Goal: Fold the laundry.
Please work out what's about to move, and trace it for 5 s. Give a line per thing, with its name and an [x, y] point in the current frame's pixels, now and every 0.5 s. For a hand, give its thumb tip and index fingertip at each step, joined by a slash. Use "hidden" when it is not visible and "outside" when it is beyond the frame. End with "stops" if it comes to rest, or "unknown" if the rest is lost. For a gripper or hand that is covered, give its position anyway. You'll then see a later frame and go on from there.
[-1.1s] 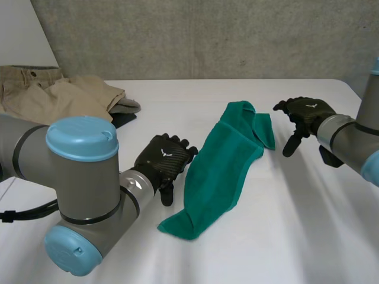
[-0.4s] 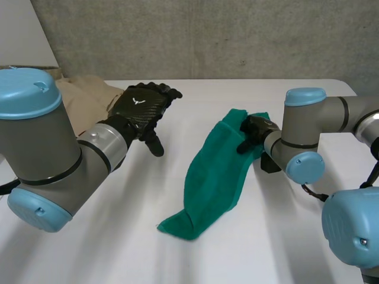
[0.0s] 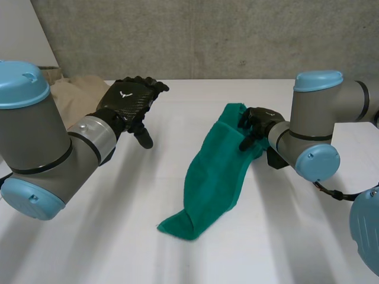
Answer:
green towel: [216, 170] [226, 161] [274, 121] [243, 87] [211, 106] [198, 150] [194, 152] [194, 152] [205, 131] [219, 104] [223, 83]
left black-gloved robot hand: [148, 146]/[167, 89] [140, 125]/[156, 71] [184, 138]/[198, 91] [189, 89]/[194, 57] [164, 115]/[168, 80] [136, 187]/[146, 146] [105, 187]/[118, 160] [108, 179]/[120, 160] [88, 123]/[93, 109] [58, 51]/[58, 40] [98, 70]/[101, 61]
right black-gloved robot hand: [242, 148]/[240, 125] [253, 109]/[249, 92] [293, 44]/[271, 24] outside outside [308, 133]/[301, 121] [308, 136]/[301, 123] [307, 140]/[299, 127] outside outside [377, 71]/[370, 58]

